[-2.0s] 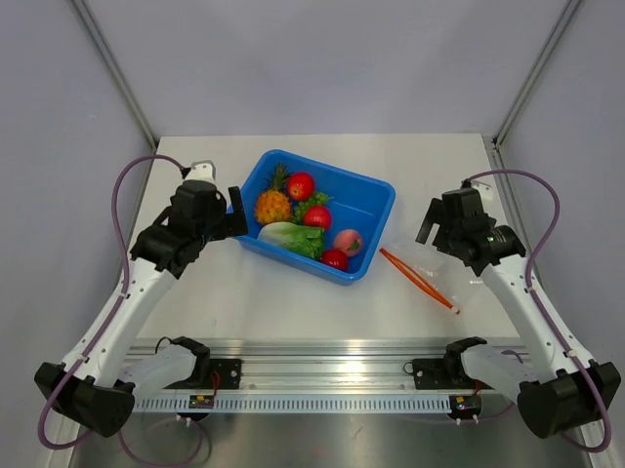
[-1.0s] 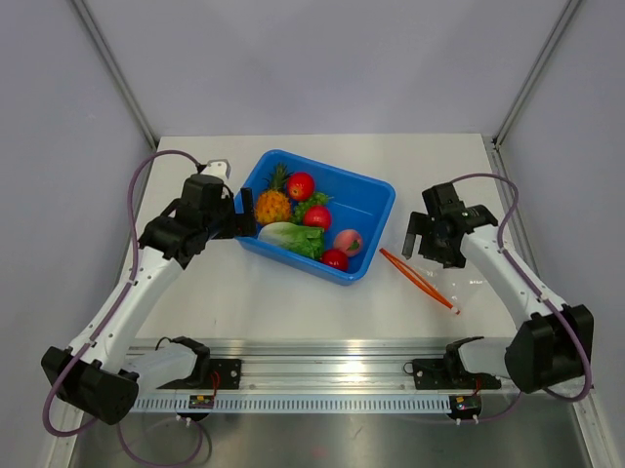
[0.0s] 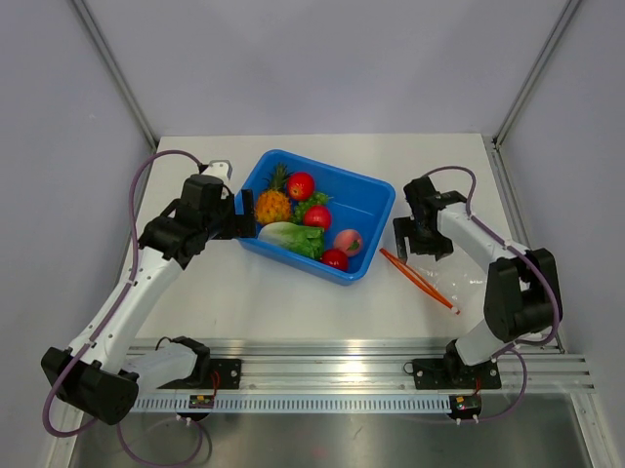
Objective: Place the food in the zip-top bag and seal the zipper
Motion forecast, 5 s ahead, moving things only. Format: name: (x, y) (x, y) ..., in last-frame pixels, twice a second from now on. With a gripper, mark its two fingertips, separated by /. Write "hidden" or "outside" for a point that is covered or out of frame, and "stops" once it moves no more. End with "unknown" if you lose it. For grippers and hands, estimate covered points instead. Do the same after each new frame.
clear zip-top bag with orange zipper: (446, 254) (446, 254) (447, 254) (447, 251) (438, 243) (418, 235) (406, 234) (405, 240) (401, 247) (401, 247) (411, 245)
robot's left gripper: (218, 224)/(254, 224) (220, 226)/(256, 225) (225, 228)/(260, 228) (224, 231)/(259, 231) (234, 211)/(269, 212) (308, 202)/(338, 208) (359, 223)/(390, 232) (382, 236)/(386, 237) (384, 237)/(384, 237) (386, 236)/(386, 236) (379, 235)/(379, 235)
robot's right gripper: (406, 262)/(435, 259) (412, 271)/(439, 260) (411, 273)/(436, 258) (421, 265)/(422, 264) (431, 234)/(431, 234) (413, 207)/(413, 207) (407, 226)/(407, 226) (410, 232)/(410, 232) (413, 240)/(431, 244) (405, 245)/(413, 247) (449, 244)/(449, 244)

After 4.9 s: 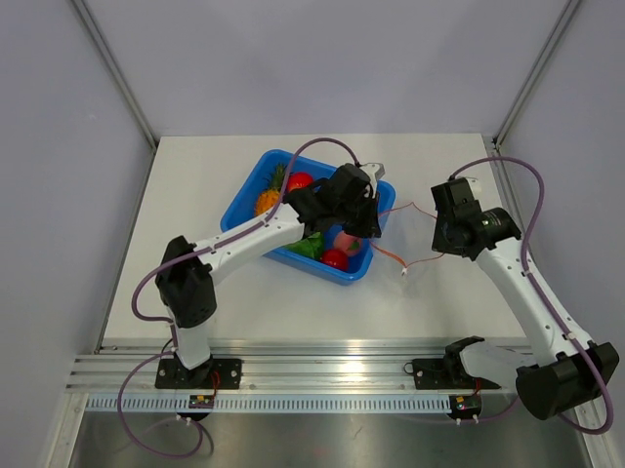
clear zip-top bag with orange zipper: (410, 245) (420, 246) (431, 248) (431, 247) (427, 242) (423, 238) (421, 235) (423, 235) (419, 233) stops
green lettuce head: (293, 239) (293, 239) (293, 239) (293, 239) (293, 239) (293, 239) (293, 239) (293, 239) (292, 240) (293, 223) (293, 203)
red tomato: hidden hidden (317, 218) (317, 218) (317, 218) (317, 218) (317, 218) (317, 218) hidden hidden (339, 213)
robot's left gripper: (380, 234)/(380, 234) (390, 230)/(393, 231) (384, 230)/(406, 237) (384, 226)/(406, 233) (391, 232)/(407, 236) (394, 234)/(394, 234) (373, 223)/(393, 232) (312, 217)/(341, 235) (290, 224)/(314, 242) (304, 227)/(304, 227) (288, 187)/(288, 187)
robot's right gripper: (445, 246)/(445, 246) (456, 236)/(456, 236) (447, 243)/(447, 243) (441, 241)/(441, 241) (436, 236)/(436, 236) (441, 235)/(441, 235) (441, 235)/(441, 235) (437, 233)/(437, 233) (431, 232)/(431, 232) stops

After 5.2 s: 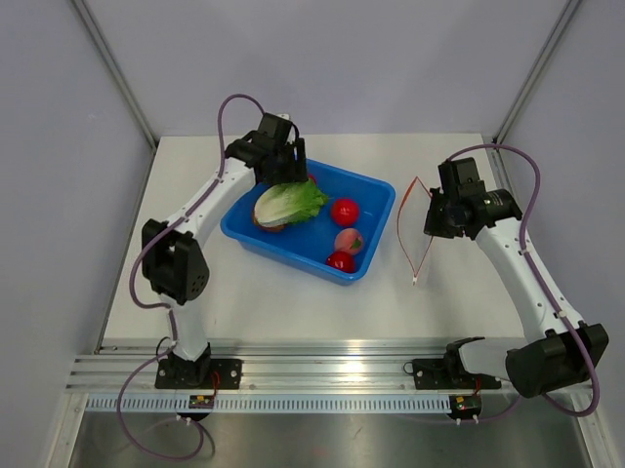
clear zip-top bag with orange zipper: (418, 233) (417, 235) (416, 236) (416, 236) (411, 238) (403, 237) (395, 235) (392, 235) (391, 235) (386, 242) (382, 250)
green lettuce head: (290, 203) (323, 232) (315, 232) (312, 232) (311, 231) (327, 197) (361, 172) (381, 175) (380, 172) (376, 187) (372, 200)
red tomato: (345, 212) (360, 212) (359, 213) (359, 213) (359, 213) (358, 214) (358, 214) (358, 214) (358, 214) hidden hidden
robot's left gripper: (281, 181)/(305, 178) (280, 180)/(312, 185) (300, 212)/(330, 224) (299, 226)/(327, 238) (312, 228)/(314, 228) (313, 174)/(315, 174) (359, 183)/(361, 183) (379, 183)/(380, 183) (379, 180)/(380, 181) (373, 184)/(375, 184) (370, 209)/(372, 209)
robot's right gripper: (429, 232)/(429, 232) (428, 234)/(428, 234) (426, 235)/(426, 235) (426, 235)/(426, 235) (419, 237)/(419, 237) (406, 234)/(406, 234) (394, 228)/(394, 228) (388, 220)/(388, 220) (389, 217)/(389, 217) (388, 221)/(388, 221) (384, 214)/(384, 214)

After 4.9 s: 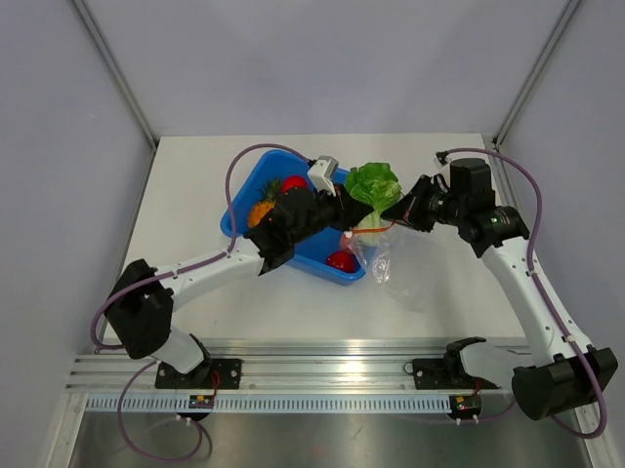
clear zip-top bag with orange zipper: (381, 250) (389, 250) (392, 249) (391, 239) (398, 233) (398, 227) (396, 219) (395, 212) stops
green lettuce head: (372, 200) (373, 203) (377, 207) (377, 210) (379, 221) (369, 217) (362, 210) (360, 204) (360, 202) (364, 201) (367, 204)
robot's left gripper: (368, 207)/(370, 207) (371, 210)/(373, 210) (375, 214)/(377, 214) (359, 225)/(383, 231) (341, 225)/(368, 238) (324, 238)/(333, 240) (320, 246)/(333, 244) (334, 234)/(341, 231) (344, 228)/(352, 220) (360, 233)/(366, 226) (366, 226)/(366, 226)
robot's right gripper: (384, 215)/(384, 215) (382, 211)/(382, 211) (383, 211)/(383, 211) (387, 211)/(387, 211) (384, 203)/(384, 203) (379, 198)/(379, 198) (373, 188)/(373, 188) (371, 181)/(371, 181) (370, 179)/(370, 179) (371, 177)/(371, 177) (371, 182)/(371, 182)

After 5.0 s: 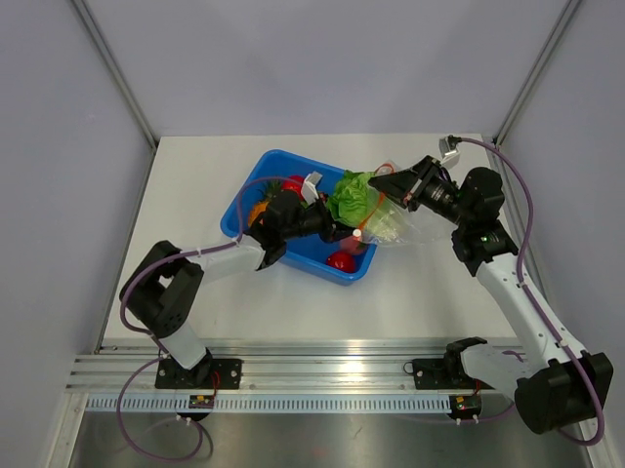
clear zip-top bag with orange zipper: (394, 209) (402, 235) (410, 238) (419, 236) (413, 247) (416, 241) (415, 244) (436, 240) (418, 257) (412, 258) (412, 258)
green lettuce head: (365, 204) (392, 206) (405, 220) (416, 232) (410, 250) (410, 247) (411, 246) (439, 254) (417, 265) stops
robot's left gripper: (366, 226)/(366, 226) (363, 220)/(363, 220) (370, 224)/(370, 224) (397, 228)/(397, 228) (397, 239)/(397, 239) (394, 232)/(394, 232) (394, 228)/(394, 228) (402, 226)/(402, 226) (379, 227)/(402, 234) (344, 199)/(369, 203) (330, 229)/(358, 228)
robot's right gripper: (371, 181)/(371, 181) (412, 210)/(412, 210) (442, 226)/(442, 226) (441, 227)/(441, 227) (429, 247)/(433, 249) (439, 245)/(439, 245) (453, 244)/(453, 244) (474, 217)/(474, 217) (446, 234)/(446, 234) (439, 232)/(439, 232) (439, 232)/(439, 232)

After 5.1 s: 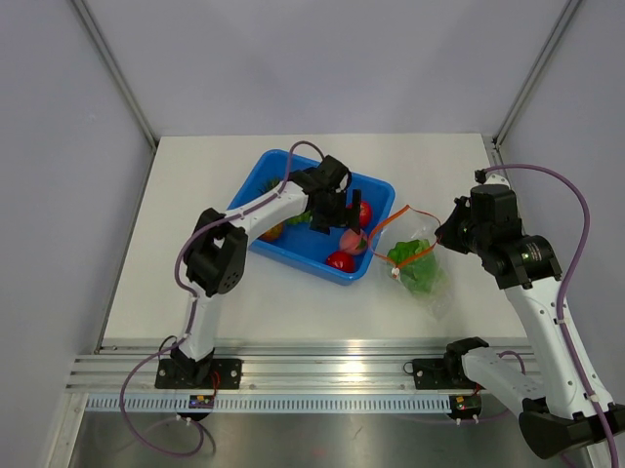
pink peach: (355, 242) (351, 241) (347, 225) (381, 216) (406, 239) (420, 258) stops
robot's left gripper: (331, 233)/(359, 232) (339, 242)/(365, 242) (329, 220)/(354, 221) (370, 217)/(396, 222) (395, 238)/(422, 242) (387, 233)/(413, 243) (335, 201)/(354, 203) (304, 196)/(331, 205) (306, 196)/(330, 210) (309, 198)/(329, 211) (323, 210)/(324, 211)

